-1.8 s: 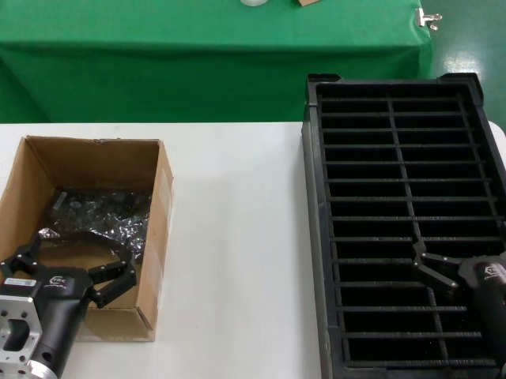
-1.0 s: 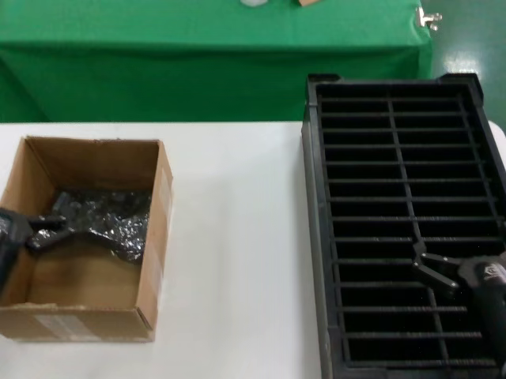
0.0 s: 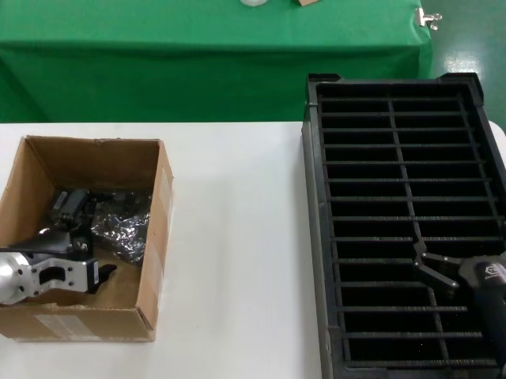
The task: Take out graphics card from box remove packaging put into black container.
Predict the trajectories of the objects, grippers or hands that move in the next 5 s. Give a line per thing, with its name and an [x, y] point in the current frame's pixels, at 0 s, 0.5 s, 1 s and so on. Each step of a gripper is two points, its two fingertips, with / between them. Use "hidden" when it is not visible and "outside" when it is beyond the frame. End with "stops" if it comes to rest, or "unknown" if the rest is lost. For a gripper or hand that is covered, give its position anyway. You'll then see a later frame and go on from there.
translucent anti-static bag: [99, 224] [100, 223] [100, 223] [98, 220] [93, 209] [83, 192] [73, 168] [80, 148] [134, 166] [188, 185] [186, 185]
graphics card: [98, 220] [99, 220] [99, 220] [98, 217] [93, 209] [83, 194] [73, 171] [79, 154] [134, 172] [188, 191] [188, 191]
robot's left gripper: [107, 198]/[112, 265] [99, 197]/[100, 262] [98, 201]/[97, 258] [97, 203]/[96, 243] [90, 198]/[89, 216] [81, 195]/[81, 200] [50, 154]/[50, 158] [50, 119]/[52, 124] [143, 157]/[145, 162] [157, 162]/[159, 167] [157, 162]/[159, 167]
robot's right gripper: [417, 235]/[501, 226] [417, 235]/[501, 226] [417, 235]/[501, 226] [417, 235]/[501, 226] [417, 235]/[501, 226] [417, 235]/[501, 226] [417, 235]/[501, 226] [417, 235]/[501, 226] [417, 235]/[501, 226] [416, 235]/[501, 226] [341, 221]/[420, 191]

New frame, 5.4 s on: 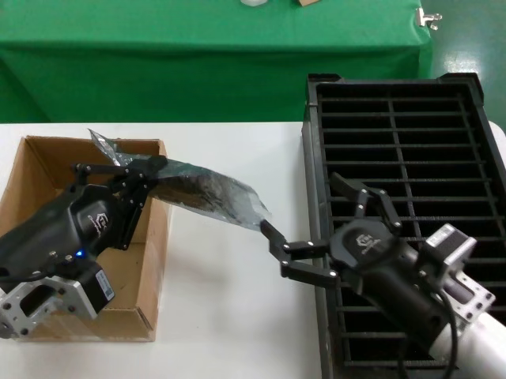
robot's right gripper: [267, 227]/[334, 182] [254, 202]/[304, 167] [290, 215]/[311, 196] [269, 223]/[275, 216] [253, 222]/[256, 218] [252, 219]/[255, 215] [254, 202]/[256, 198] [249, 192]/[251, 188] [233, 205]/[235, 201] [226, 200]/[229, 196] [234, 185]/[237, 182]

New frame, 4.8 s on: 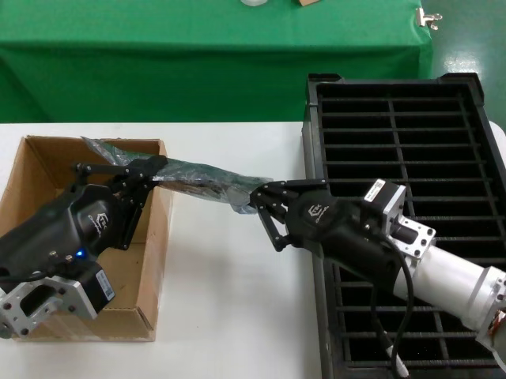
translucent anti-static bag: [182, 176] [180, 183] [180, 189] [181, 196] [178, 189] [179, 189] [179, 189] [182, 189] [179, 187] stops
graphics card: [188, 185] [185, 192] [183, 198] [181, 202] [185, 197] [184, 197] [184, 197] [187, 197] [187, 200] [187, 200] [195, 196]
robot's right gripper: [235, 187]/[238, 184] [223, 192]/[226, 189] [213, 208]/[216, 204] [209, 216]/[212, 212] [208, 223]/[210, 219] [210, 217]/[213, 214] [212, 215]/[216, 211] [217, 212]/[228, 199] [204, 214]/[218, 198] [208, 210]/[214, 202] [222, 207]/[229, 199]

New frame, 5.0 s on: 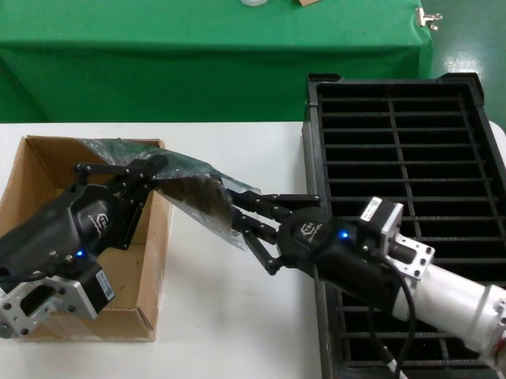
translucent anti-static bag: [179, 186] [179, 175] [181, 167] [186, 164] stops
graphics card: [195, 196] [231, 195] [291, 197] [331, 205] [362, 226] [379, 266] [389, 284] [395, 288] [402, 292] [404, 285] [395, 268]
black slotted container: [411, 229] [411, 229] [411, 229] [411, 229] [411, 229] [411, 229] [411, 229] [411, 229] [411, 229] [414, 220] [415, 217]
robot's right gripper: [222, 207]/[229, 199] [252, 217]/[258, 208] [361, 194]/[367, 184] [435, 185]/[439, 173] [349, 256]/[351, 247] [385, 286]/[387, 277] [397, 287]/[398, 278] [406, 302]/[406, 293] [418, 299]/[418, 291] [420, 291]/[419, 283] [408, 276]/[408, 268]

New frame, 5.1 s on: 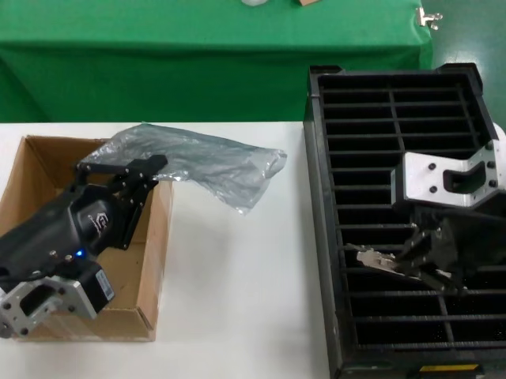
graphics card: [393, 265] [395, 263] [396, 262] [396, 262] [394, 262] [391, 268] [387, 278] [401, 284] [409, 287] [412, 286] [409, 281]
robot's right gripper: [405, 271]/[405, 263] [408, 270]/[408, 262] [407, 268]/[407, 260] [407, 268]/[407, 260] [405, 270]/[404, 261] [399, 273]/[396, 264] [411, 286]/[408, 277] [434, 291]/[431, 283] [444, 288]/[440, 280] [451, 289]/[447, 281] [453, 279]/[449, 272]

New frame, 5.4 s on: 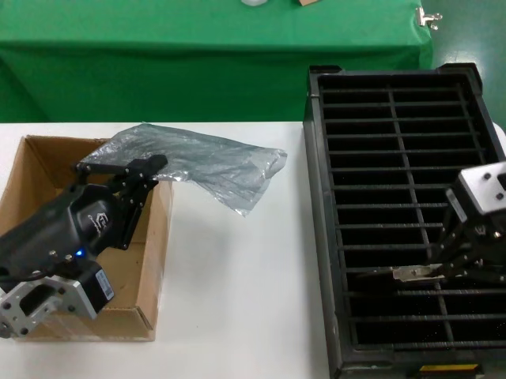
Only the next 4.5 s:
graphics card: [407, 278] [408, 272] [409, 310] [429, 307] [435, 307] [430, 303] [417, 300] [393, 302] [405, 301] [413, 301]
robot's right gripper: [439, 273]/[435, 266] [441, 269]/[437, 261] [450, 319]/[446, 310] [473, 307]/[469, 298] [476, 310]/[472, 301] [471, 295]/[466, 287] [459, 289]/[455, 282] [458, 270]/[455, 265] [452, 269]/[449, 264] [455, 273]/[446, 258]

